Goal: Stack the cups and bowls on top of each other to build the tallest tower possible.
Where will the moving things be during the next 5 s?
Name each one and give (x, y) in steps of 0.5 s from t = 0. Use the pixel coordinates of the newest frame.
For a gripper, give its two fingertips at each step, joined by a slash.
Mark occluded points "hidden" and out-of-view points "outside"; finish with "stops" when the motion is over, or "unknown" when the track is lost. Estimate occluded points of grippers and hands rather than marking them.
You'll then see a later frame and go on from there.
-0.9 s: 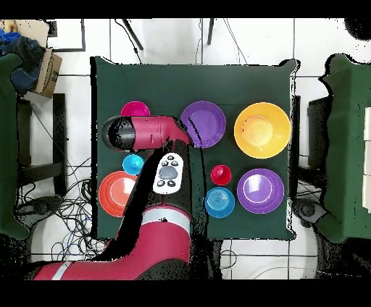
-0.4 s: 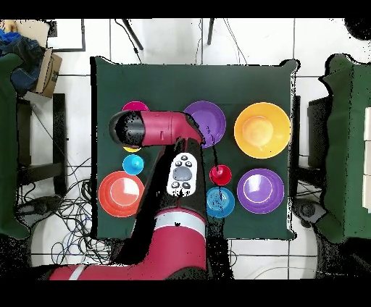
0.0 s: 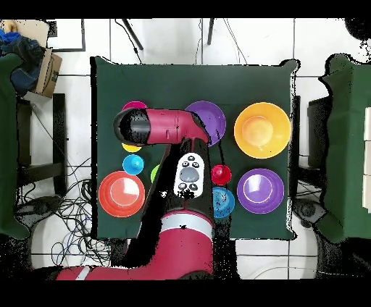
gripper: (154, 117)/(165, 122) (152, 117)/(163, 122) (148, 117)/(159, 122) (142, 116)/(153, 120) (143, 119)/(154, 124) (145, 124)/(155, 129) (145, 129)/(155, 133) (141, 127)/(151, 130) stops

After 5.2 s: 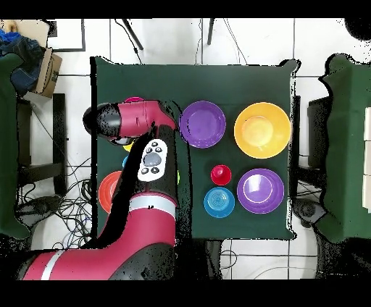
gripper: (139, 125)/(149, 128) (138, 118)/(148, 122) (137, 113)/(148, 117) (139, 111)/(150, 115) (142, 114)/(152, 118) (143, 117)/(153, 120) (139, 114)/(149, 117) (131, 108)/(142, 111) (132, 105)/(142, 108) (140, 102)/(150, 106) (161, 100)/(171, 105)

